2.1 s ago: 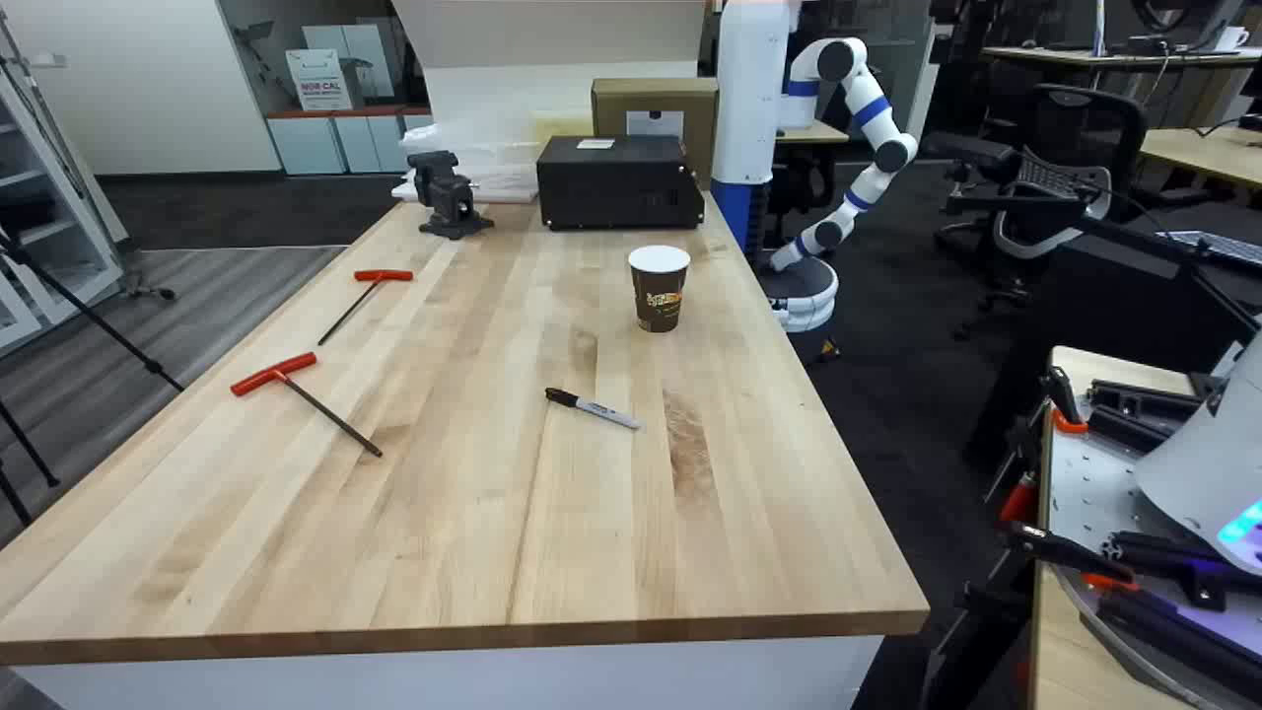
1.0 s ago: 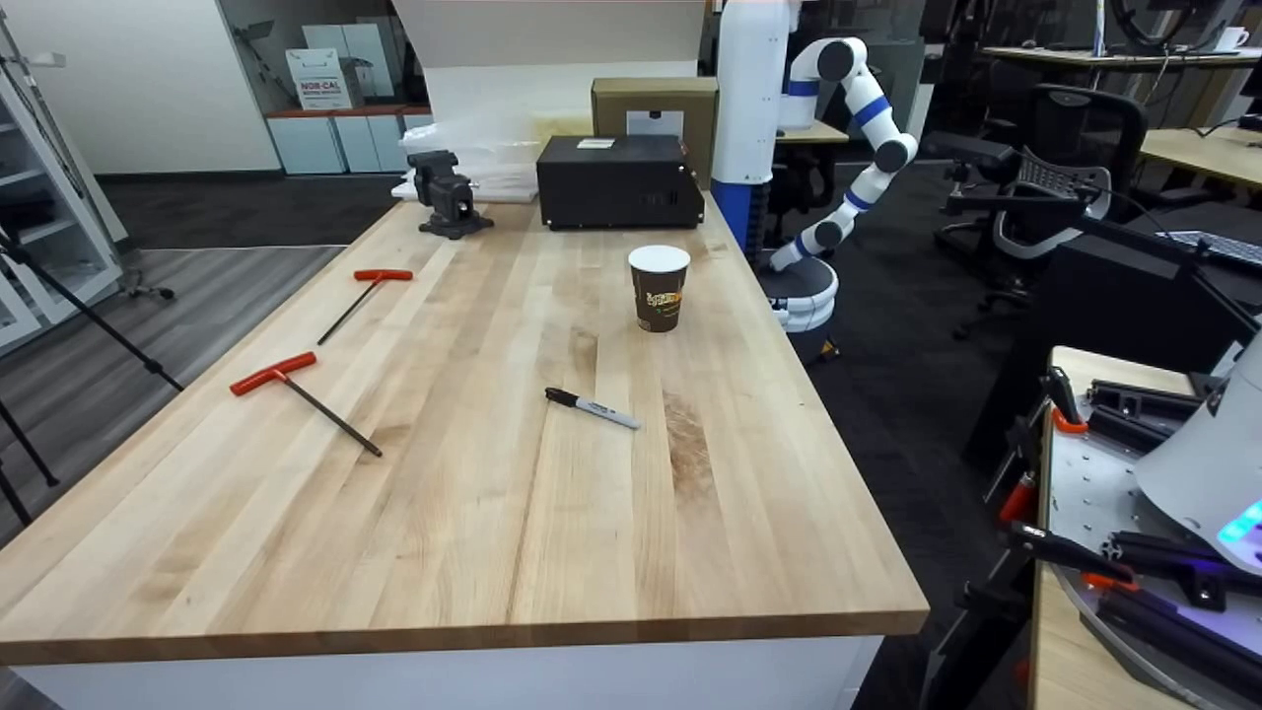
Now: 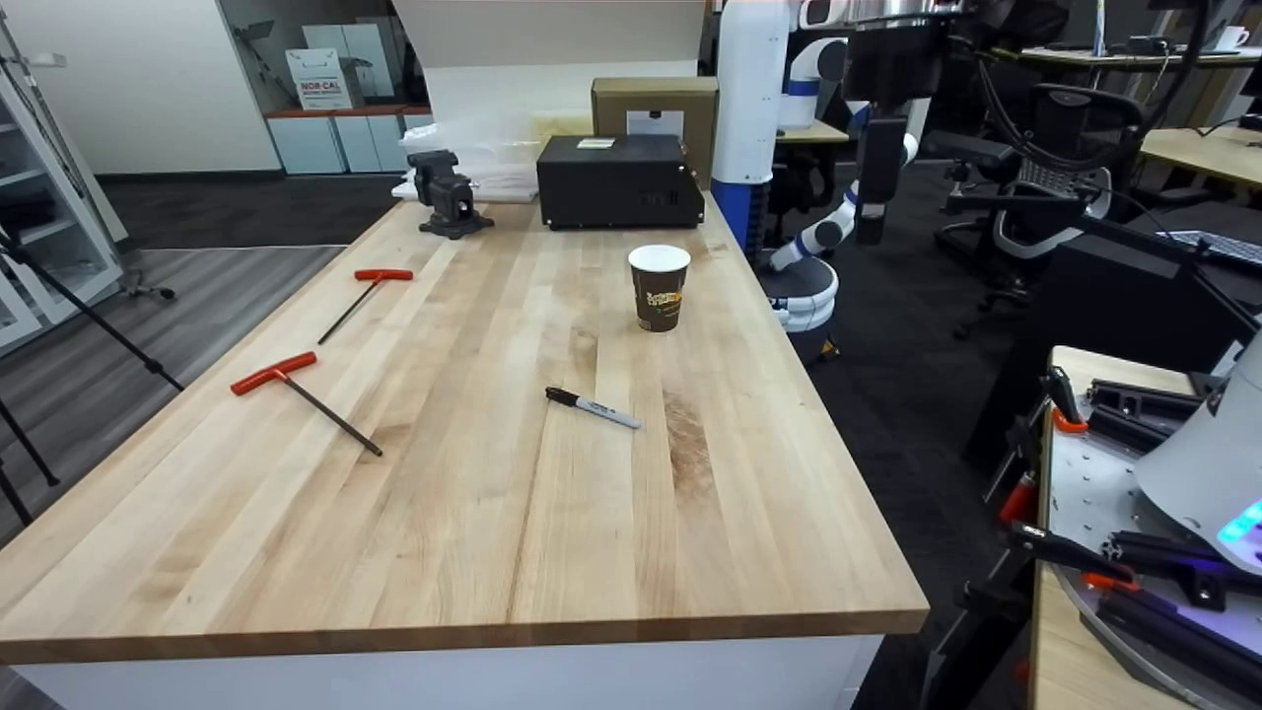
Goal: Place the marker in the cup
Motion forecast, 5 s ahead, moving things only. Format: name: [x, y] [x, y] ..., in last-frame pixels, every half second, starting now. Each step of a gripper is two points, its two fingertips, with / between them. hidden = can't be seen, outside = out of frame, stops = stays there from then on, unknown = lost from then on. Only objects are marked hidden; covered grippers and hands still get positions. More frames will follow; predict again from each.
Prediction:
gripper: [864, 219]/[866, 242] [789, 234]/[773, 254] [734, 340]/[720, 383] [696, 361]/[690, 414] [685, 348]/[667, 399] [682, 385]/[658, 443] [664, 397]/[628, 451] [631, 379]/[581, 419] [630, 371]/[591, 399] [641, 400]/[600, 433] [625, 421]/[607, 437]

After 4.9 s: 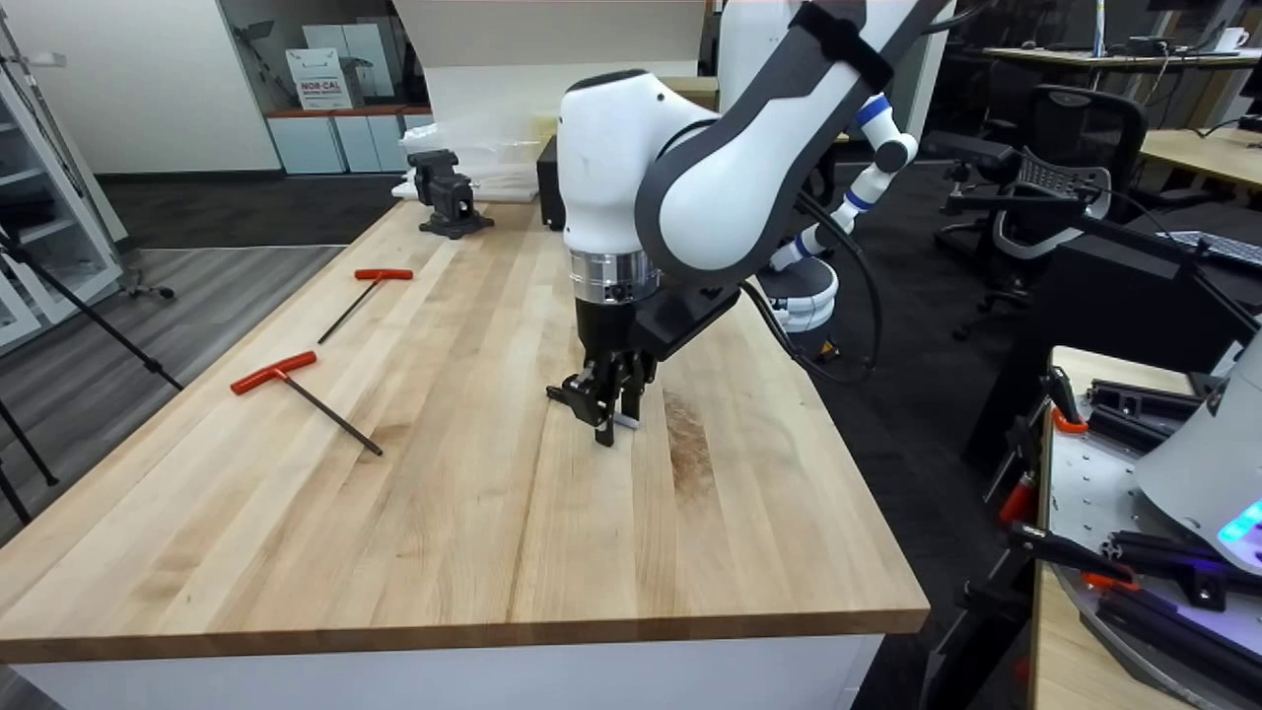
gray marker with black cap: [592, 408] [584, 412] [551, 338] [562, 248] [597, 179] [627, 177] [632, 200] [634, 200] [639, 201] [642, 204] [644, 221]
gripper: [629, 419]/[605, 440] [618, 426]/[612, 432] [582, 374]/[576, 378] [585, 248]/[579, 251] [624, 193]/[618, 197] [654, 194]/[648, 197] [655, 229]/[649, 231] [655, 228]/[649, 229] [663, 228]/[656, 230] [658, 226]/[651, 228] [661, 239]/[654, 241]

